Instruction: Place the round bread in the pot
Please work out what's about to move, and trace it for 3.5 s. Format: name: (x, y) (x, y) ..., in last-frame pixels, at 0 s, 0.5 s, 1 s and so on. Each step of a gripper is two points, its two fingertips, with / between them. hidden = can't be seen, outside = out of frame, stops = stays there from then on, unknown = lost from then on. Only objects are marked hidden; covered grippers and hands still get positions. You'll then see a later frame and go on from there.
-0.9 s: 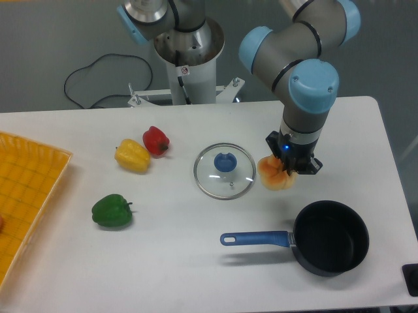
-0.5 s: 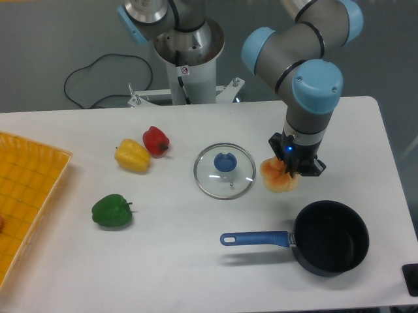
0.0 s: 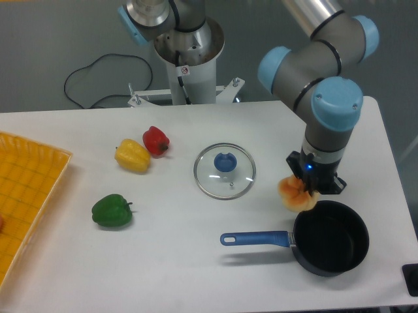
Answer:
round bread: (298, 194) (313, 212) (327, 229) (339, 242) (332, 244) (321, 242) (317, 242) (317, 242)
gripper: (311, 193)/(309, 191) (325, 205)/(322, 204) (341, 226)/(338, 224) (355, 240)/(352, 238) (364, 247)/(340, 233) (368, 248)/(337, 231) (343, 211)/(309, 193) (333, 179)/(300, 163)

